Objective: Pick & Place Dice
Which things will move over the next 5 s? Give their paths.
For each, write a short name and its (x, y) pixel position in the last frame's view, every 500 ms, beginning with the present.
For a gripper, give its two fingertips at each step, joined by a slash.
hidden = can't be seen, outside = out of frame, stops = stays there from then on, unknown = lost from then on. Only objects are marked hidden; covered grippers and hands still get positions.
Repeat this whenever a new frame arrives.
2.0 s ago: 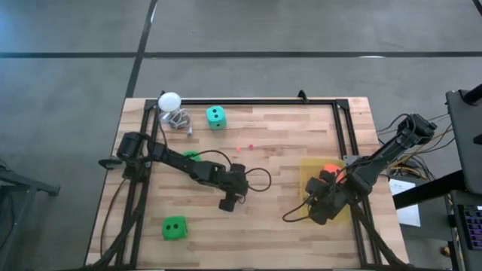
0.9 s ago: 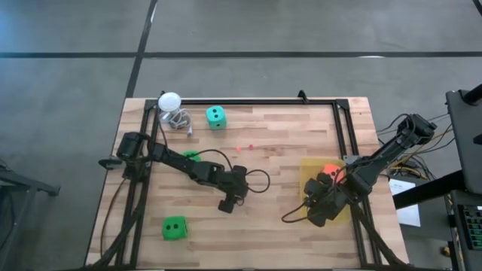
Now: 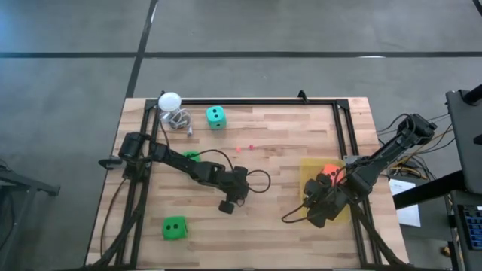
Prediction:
robot's left gripper: (245, 193)/(243, 199) (244, 195)/(243, 197) (245, 195)/(245, 197) (261, 185)/(261, 187) (262, 181)/(262, 183) stops
robot's right gripper: (303, 206)/(304, 202) (301, 207)/(302, 203) (297, 206)/(297, 203) (282, 194)/(282, 190) (272, 192)/(273, 188) (262, 188)/(264, 185) (262, 189)/(264, 186) (260, 192)/(262, 188) (255, 189)/(261, 178) (254, 181)/(258, 174) (253, 183)/(256, 177)

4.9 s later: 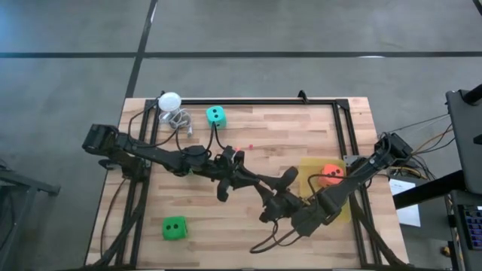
small metal part: (259, 179) (259, 180) (259, 180) (258, 180) (258, 184) (284, 176) hidden hidden hidden hidden hidden
robot's left gripper: (260, 179)/(259, 182) (260, 179)/(259, 181) (260, 179)/(260, 181) (261, 177)/(259, 182) (261, 178)/(259, 184) (244, 164)/(245, 172) (237, 167)/(238, 174) (236, 167)/(237, 174) (236, 167)/(237, 174) (236, 166)/(236, 173) (219, 132)/(223, 138)
robot's right gripper: (253, 182)/(256, 176) (252, 183)/(255, 177) (254, 180)/(256, 177) (255, 179)/(256, 177) (257, 185)/(258, 183) (283, 176)/(284, 174) (322, 191)/(322, 189) (326, 198)/(327, 196) (326, 201)/(330, 194) (323, 205)/(328, 196) (313, 192)/(316, 185)

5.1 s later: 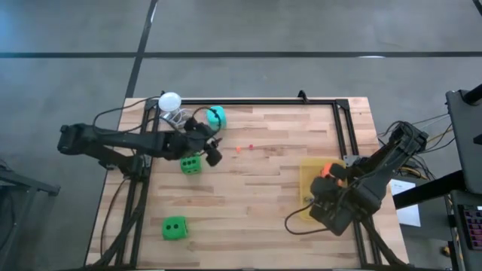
robot's left gripper: (217, 132)/(222, 138) (219, 114)/(225, 123) (222, 117)/(224, 129) (219, 113)/(222, 127) (219, 115)/(220, 128) (217, 111)/(220, 124) (216, 112)/(218, 123) (215, 116)/(217, 122) (214, 129)/(215, 134) (224, 169)/(225, 172) (236, 202)/(236, 202)
robot's right gripper: (312, 190)/(315, 184) (311, 186)/(313, 180) (312, 184)/(314, 179) (313, 183)/(315, 178) (312, 184)/(314, 179) (312, 184)/(314, 180) (311, 186)/(313, 182) (311, 189)/(313, 185) (310, 189)/(311, 186) (308, 192)/(309, 188) (288, 208)/(288, 204)

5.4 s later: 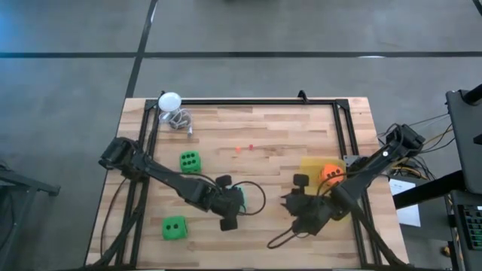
teal foam die: (236, 198) (237, 199) (235, 200) (235, 200) (234, 196) (239, 196) (245, 196) (251, 196) (278, 195) (306, 194) (333, 193)
robot's left gripper: (238, 200)/(239, 207) (236, 197)/(237, 210) (219, 173)/(221, 186) (210, 164)/(212, 176) stops
robot's right gripper: (281, 203)/(282, 198) (267, 212)/(265, 201) (248, 212)/(245, 199) (239, 212)/(234, 199) (239, 205)/(235, 195) (239, 203)/(238, 199) (242, 203)/(241, 200) (252, 202)/(251, 200) (277, 194)/(277, 193) (316, 192)/(316, 191) (335, 196)/(335, 196)

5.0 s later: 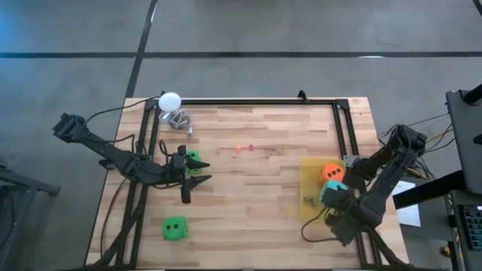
teal foam die: (333, 193) (332, 197) (331, 201) (331, 205) stops
green foam die: (191, 163) (191, 163) (191, 163) (191, 163) (191, 163) (191, 163) (191, 163) (191, 162) (191, 159) (193, 157) (211, 167)
robot's left gripper: (210, 165)/(212, 176) (210, 165)/(212, 176) (210, 165)/(212, 176) (210, 165)/(212, 176) (208, 166)/(210, 176) (196, 161)/(200, 171) (194, 164)/(196, 176) (191, 160)/(192, 175) (192, 158)/(194, 171) (194, 161)/(194, 163) (213, 173)/(213, 175)
robot's right gripper: (335, 196)/(335, 196) (331, 202)/(331, 202) (332, 209)/(332, 209) (336, 215)/(337, 208) (332, 219)/(334, 211) (316, 212)/(317, 205) (314, 211)/(314, 206) (310, 215)/(310, 209) (309, 216)/(309, 210) (307, 219)/(307, 213) (299, 214)/(299, 208)

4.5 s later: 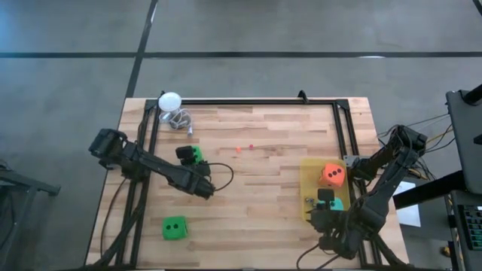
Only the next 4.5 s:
green foam die: (193, 157) (211, 167) (229, 177) (236, 181) (235, 181) (235, 181) (234, 181) (234, 180) (232, 179) (230, 179)
robot's left gripper: (194, 161)/(194, 163) (213, 173)/(213, 175) (232, 198)/(232, 198) (236, 198)/(236, 198) (226, 181)/(228, 187) (217, 167)/(220, 171) (216, 161)/(219, 165) stops
robot's right gripper: (307, 219)/(307, 213) (299, 214)/(299, 208) (290, 213)/(290, 206) (285, 213)/(285, 207) (267, 201)/(266, 192) (257, 192)/(253, 181) (245, 189)/(239, 180) (244, 188)/(237, 180) (240, 186)/(234, 179) (237, 182)/(236, 181)

